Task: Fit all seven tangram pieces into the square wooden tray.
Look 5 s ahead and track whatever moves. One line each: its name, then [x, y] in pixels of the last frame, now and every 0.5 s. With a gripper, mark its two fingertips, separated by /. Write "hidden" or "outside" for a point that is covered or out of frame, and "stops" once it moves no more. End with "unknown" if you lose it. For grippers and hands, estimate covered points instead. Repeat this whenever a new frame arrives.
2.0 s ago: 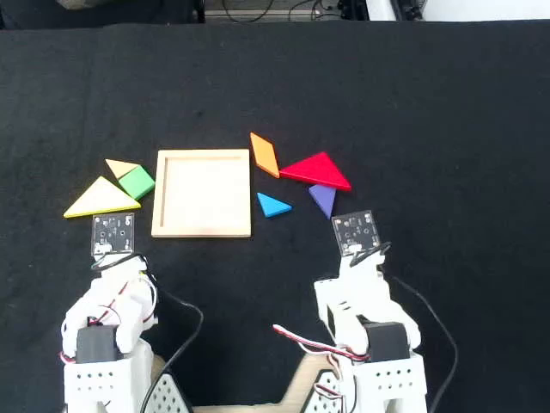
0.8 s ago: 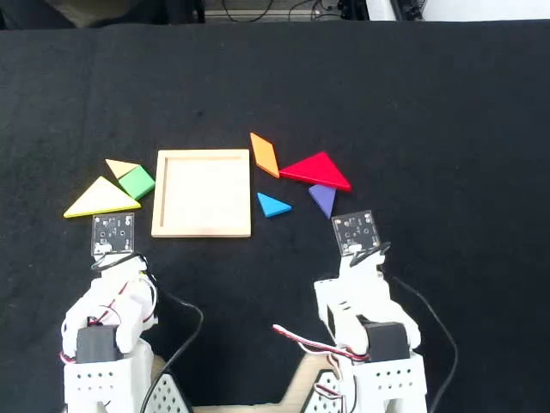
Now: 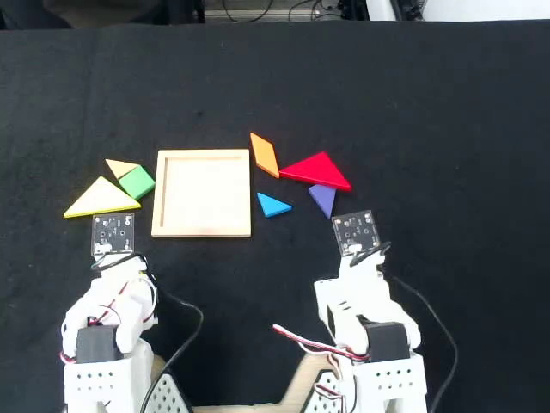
red large triangle: [318, 171] [318, 171] [318, 171] [318, 171] [318, 171] [318, 171] [318, 171] [318, 171] [315, 179] [315, 184] [312, 180]
left gripper: [115, 258]/[124, 258] [115, 258]/[124, 258] [124, 258]/[132, 259] [112, 237]/[123, 236] [107, 223]/[124, 221] [108, 202]/[130, 201] [105, 193]/[129, 189] [107, 198]/[131, 193] stops
right gripper: [345, 257]/[354, 256] [345, 257]/[354, 256] [345, 256]/[354, 254] [348, 246]/[357, 242] [356, 221]/[368, 216] [347, 173]/[367, 164] [329, 157]/[354, 144] [321, 162]/[348, 148] [316, 172]/[344, 156] [312, 181]/[339, 160] [310, 181]/[334, 159]

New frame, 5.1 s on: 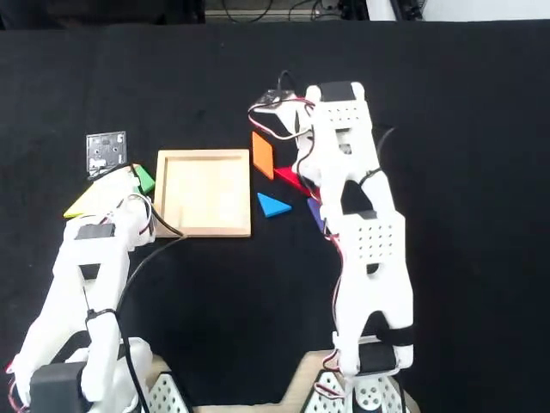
red large triangle: [311, 179] [309, 177] [303, 187] [293, 206] [293, 206] [293, 206] [293, 206] [291, 204] stops
blue small triangle: [272, 205] [272, 205] [272, 214] [271, 234] [271, 235] [271, 235] [271, 235] [271, 235] [271, 235] [267, 237] [263, 239]
right gripper: [310, 181]/[333, 158] [309, 181]/[329, 157] [306, 183]/[323, 159] [307, 183]/[321, 160] [312, 189]/[321, 161] [300, 212]/[300, 179] [293, 218]/[289, 184] [293, 216]/[286, 184] [292, 214]/[284, 182] [289, 215]/[279, 184] [287, 216]/[276, 185]

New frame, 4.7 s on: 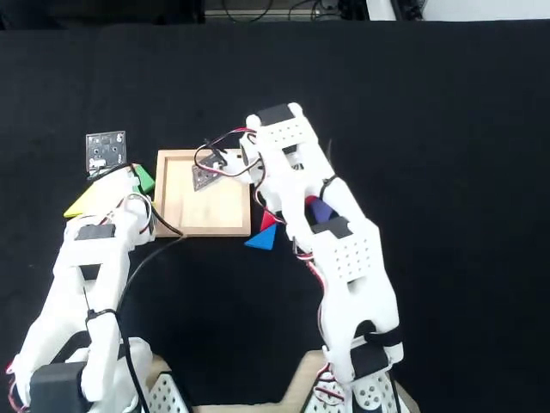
red large triangle: [288, 203] [288, 203] [288, 201] [286, 193] [250, 209] [239, 309] [247, 364] [247, 364] [247, 364] [248, 364] [247, 357]
blue small triangle: [263, 239] [263, 239] [263, 239] [263, 239] [264, 242] [288, 284] [303, 311] [303, 311] hidden hidden hidden
left gripper: [109, 200]/[133, 194] [111, 200]/[135, 194] [112, 200]/[136, 194] [111, 200]/[135, 194] [74, 209]/[97, 200] [46, 222]/[67, 210] [44, 226]/[65, 213] [50, 223]/[70, 211] [21, 253]/[39, 239] [3, 289]/[19, 274] [4, 294]/[21, 279]
right gripper: [287, 216]/[276, 185] [288, 215]/[277, 185] [288, 214]/[277, 184] [284, 206]/[276, 176] [247, 197]/[244, 174] [217, 176]/[218, 159] [238, 177]/[243, 160] [281, 205]/[290, 182] [251, 334]/[253, 305] [246, 363]/[244, 335] [243, 346]/[241, 320]

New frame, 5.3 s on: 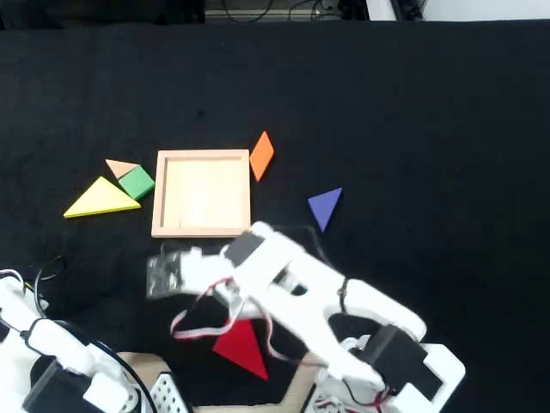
red large triangle: [243, 345] [243, 345] [242, 345] [236, 334] [233, 327] [233, 327] [234, 325] [250, 302] [260, 287] [260, 287] [274, 276]
right gripper: [240, 322]/[240, 297] [231, 342]/[227, 316] [223, 342]/[217, 317] [228, 305]/[226, 281] [223, 300]/[221, 275] [198, 338]/[197, 313] [199, 348]/[199, 325] [227, 310]/[230, 288] [236, 289]/[240, 267] [229, 290]/[231, 268] [248, 279]/[253, 258]

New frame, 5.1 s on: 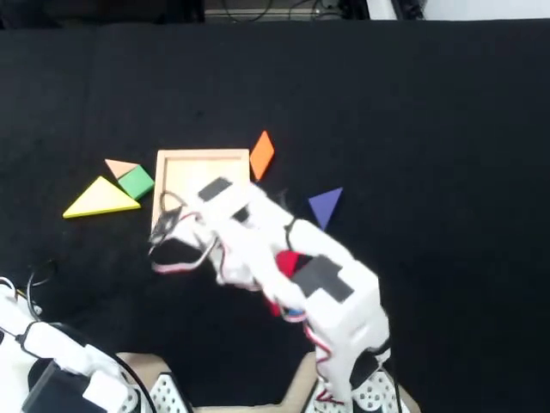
red large triangle: [277, 274] [290, 266] [290, 266] [290, 266] [290, 266] [290, 266] [289, 264] [290, 262] [295, 268] [299, 275] [305, 289]
blue small triangle: [303, 311] [303, 311] [303, 311] [303, 311] [303, 311] [303, 311] [303, 311] [303, 311] [303, 311] [303, 311] [314, 320]
left gripper: [1, 299]/[14, 286] [1, 299]/[14, 286] [1, 298]/[15, 284] [2, 297]/[17, 282] [2, 297]/[17, 282] [3, 295]/[19, 280] [5, 293]/[22, 277] stops
right gripper: [252, 277]/[257, 256] [288, 228]/[297, 206] [320, 220]/[330, 196] [315, 252]/[318, 223] [299, 275]/[292, 243] [289, 277]/[279, 244] [293, 276]/[281, 244] [299, 273]/[286, 244] [305, 273]/[293, 246] [307, 276]/[296, 251] [308, 276]/[297, 254]

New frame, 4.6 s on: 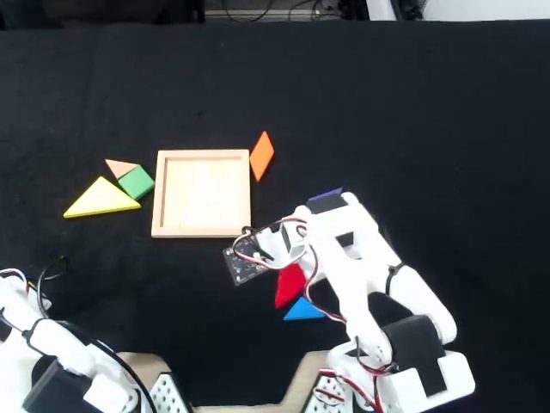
red large triangle: [300, 276] [307, 293] hidden hidden [302, 288] [292, 252] [290, 243] [290, 243] [289, 241] [288, 235] [258, 215]
blue small triangle: [303, 311] [317, 323] [317, 323] hidden hidden [315, 286] stops
right gripper: [308, 277]/[297, 252] [308, 275]/[297, 255] [313, 312]/[299, 286] [310, 314]/[295, 287] [304, 308]/[290, 280] [295, 265]/[287, 237] [290, 255]/[289, 225] [290, 255]/[286, 223] [290, 253]/[285, 222] [290, 246]/[284, 216] [260, 226]/[254, 197]

